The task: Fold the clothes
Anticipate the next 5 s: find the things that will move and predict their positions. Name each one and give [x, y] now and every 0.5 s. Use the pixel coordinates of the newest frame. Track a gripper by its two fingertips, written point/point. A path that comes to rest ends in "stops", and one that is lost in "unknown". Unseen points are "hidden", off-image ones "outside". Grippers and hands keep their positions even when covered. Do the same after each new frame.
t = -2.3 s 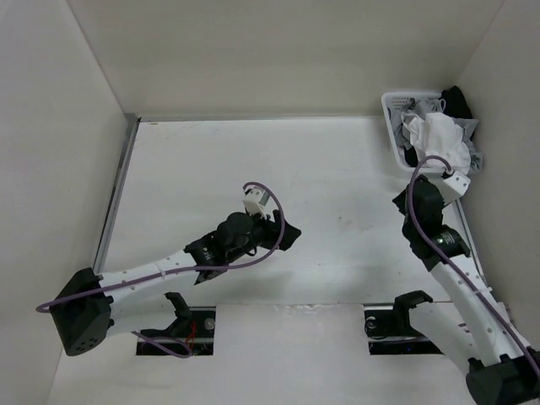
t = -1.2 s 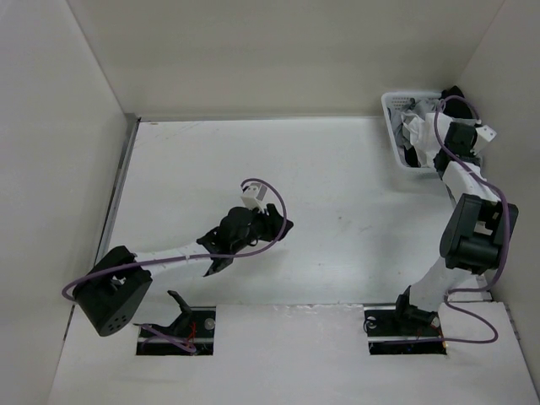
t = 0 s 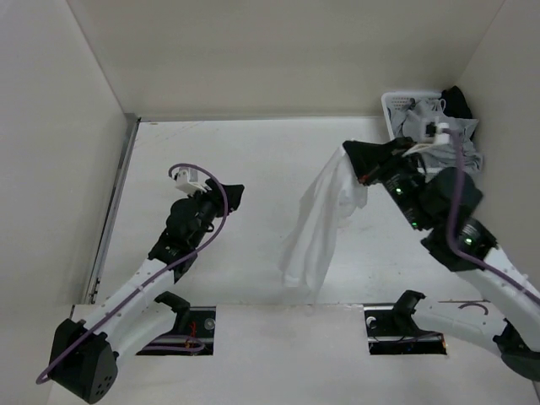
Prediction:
white tank top: [324, 218] [314, 210] [305, 202] [297, 196] stops
robot's left gripper: [232, 188]/[242, 186] [229, 206]/[238, 203] [247, 252]/[253, 253] [245, 257]/[253, 257] [247, 255]/[255, 256] [250, 251]/[253, 252] [247, 248]/[250, 248] [245, 243]/[248, 242] [246, 250]/[251, 250] [251, 253]/[261, 254] [254, 260]/[262, 261]
robot's right gripper: [345, 139]/[345, 139] [332, 152]/[338, 154] [301, 257]/[303, 257] [303, 258]/[308, 258] [301, 259]/[305, 259] [292, 261]/[299, 260] [271, 255]/[279, 255] [272, 255]/[277, 255] [285, 261]/[285, 261] [301, 265]/[301, 265] [304, 263]/[304, 263]

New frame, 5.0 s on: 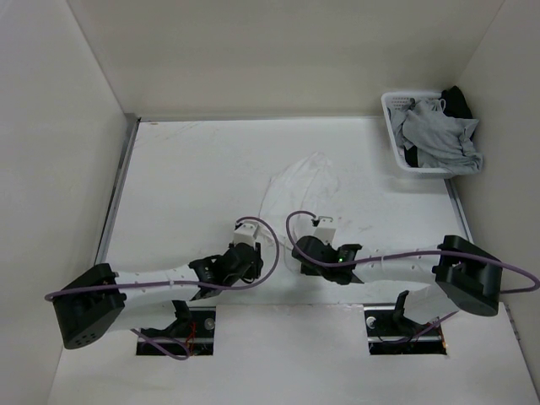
white tank top: [298, 199] [297, 200] [261, 212] [227, 236] [264, 228] [276, 225] [275, 225] [274, 225] [315, 264] [354, 287] [306, 241]
robot's left gripper: [254, 260]/[262, 261] [256, 253]/[259, 254] [234, 162]/[237, 162] [230, 142]/[233, 143] [262, 155]/[266, 156] [266, 156]/[269, 157] [269, 159]/[273, 160] [267, 159]/[271, 160] [191, 136]/[194, 137] [228, 162]/[232, 163] [242, 189]/[248, 189]
robot's right gripper: [304, 263]/[304, 263] [301, 254]/[301, 254] [344, 174]/[344, 174] [295, 201]/[295, 201] [266, 229]/[276, 224] [289, 228]/[297, 226] [285, 233]/[291, 232] [290, 222]/[290, 222] [332, 210]/[332, 210] [323, 193]/[323, 193] [296, 150]/[298, 150]

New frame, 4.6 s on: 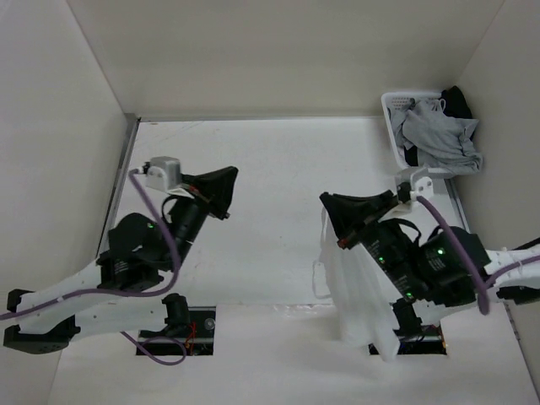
white tank top: [358, 289] [300, 236] [301, 235] [301, 235] [284, 220] [274, 213] [273, 213] [279, 210] [284, 207] stops
robot's left gripper: [232, 166]/[236, 167] [244, 191]/[249, 191] [258, 232]/[268, 232] [256, 240]/[264, 239] [243, 197]/[246, 196] [229, 202]/[235, 198] [234, 231]/[241, 228] [240, 232]/[250, 228] [254, 215]/[256, 213] [232, 183]/[237, 179] [224, 225]/[234, 220]
robot's right gripper: [321, 190]/[321, 190] [297, 152]/[300, 152] [313, 197]/[313, 197] [317, 225]/[324, 225] [314, 239]/[314, 239] [274, 234]/[281, 232] [281, 238]/[281, 238] [330, 243]/[330, 243] [341, 254]/[341, 254] [332, 240]/[332, 240] [338, 245]/[338, 245]

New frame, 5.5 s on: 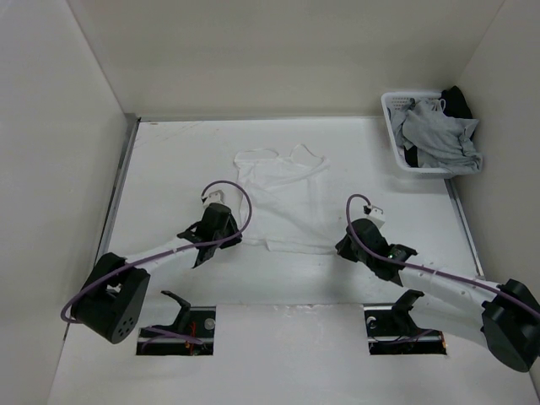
white tank top: [285, 205] [284, 207] [284, 207] [284, 207] [284, 207] [284, 207] [284, 207] [283, 192] [275, 192] [275, 192] [277, 181]
robot's left gripper: [235, 236]/[240, 234] [225, 242]/[232, 240] [225, 248]/[237, 244] [231, 240]/[241, 237] [233, 241]/[236, 240] [230, 239]/[233, 238] [229, 240]/[232, 239] [209, 163]/[212, 162] [201, 122]/[204, 121] [220, 111]/[223, 110] [221, 179]/[223, 178]
robot's right gripper: [337, 245]/[337, 245] [337, 248]/[337, 248] [332, 247]/[339, 249] [330, 247]/[337, 250] [335, 243]/[342, 246] [333, 249]/[338, 251] [331, 248]/[331, 248] [355, 183]/[355, 183] [356, 135]/[356, 135] [330, 107]/[330, 107] [323, 190]/[323, 190]

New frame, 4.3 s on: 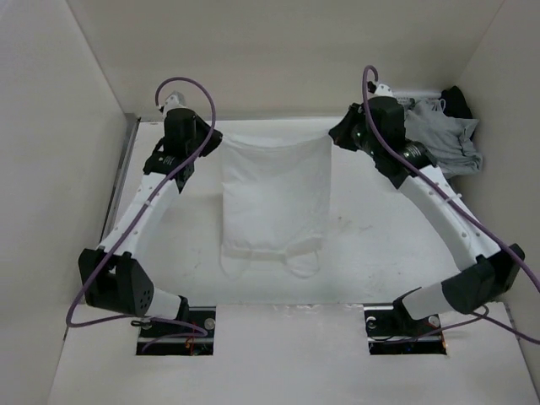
white tank top: [275, 197] [276, 185] [276, 197] [275, 220] [277, 197] [280, 189] [280, 189] [280, 189] [278, 194] [274, 214] [277, 243]
robot's left gripper: [219, 134]/[221, 132] [218, 126]/[220, 125] [220, 241]/[223, 239] [219, 219]/[221, 217] [232, 149]/[235, 147] [220, 183]/[226, 177] [220, 208]/[227, 201] [224, 206]/[228, 202] [225, 205]/[227, 203] [208, 194]/[210, 192] [217, 206]/[219, 204]
robot's right gripper: [331, 130]/[331, 130] [336, 134]/[336, 134] [321, 269]/[321, 269] [323, 229]/[323, 229] [331, 161]/[331, 161] [334, 182]/[335, 182] [327, 221]/[333, 224] [324, 218]/[328, 221] [323, 218]/[323, 218] [333, 215]/[333, 215] [334, 209]/[334, 209]

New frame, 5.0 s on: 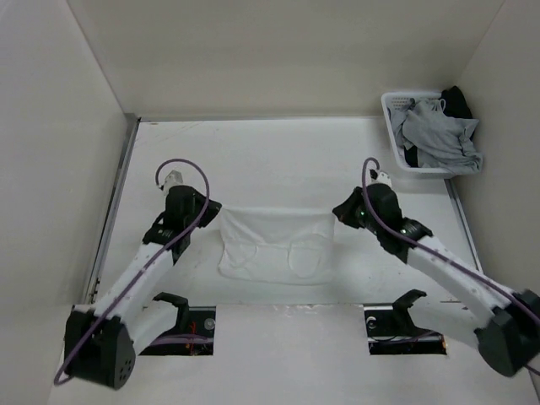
white tank top: [277, 245] [278, 234] [279, 231] [280, 235] [280, 235] [298, 234] [295, 233] [287, 233] stops
robot's left gripper: [217, 206]/[220, 204] [228, 186]/[230, 184] [222, 228]/[224, 227] [216, 244]/[222, 239] [215, 240]/[221, 235] [227, 235]/[232, 231] [235, 231]/[241, 227] [221, 223]/[226, 219] [250, 230]/[253, 228] [222, 216]/[232, 212] [203, 218]/[215, 211]
robot's right gripper: [334, 209]/[334, 209] [333, 193]/[333, 193] [335, 238]/[335, 238] [329, 251]/[336, 255] [332, 242]/[332, 242] [347, 225]/[347, 225] [322, 215]/[322, 215] [265, 219]/[266, 219] [276, 220]/[276, 220] [325, 209]/[326, 209] [360, 199]/[368, 204]

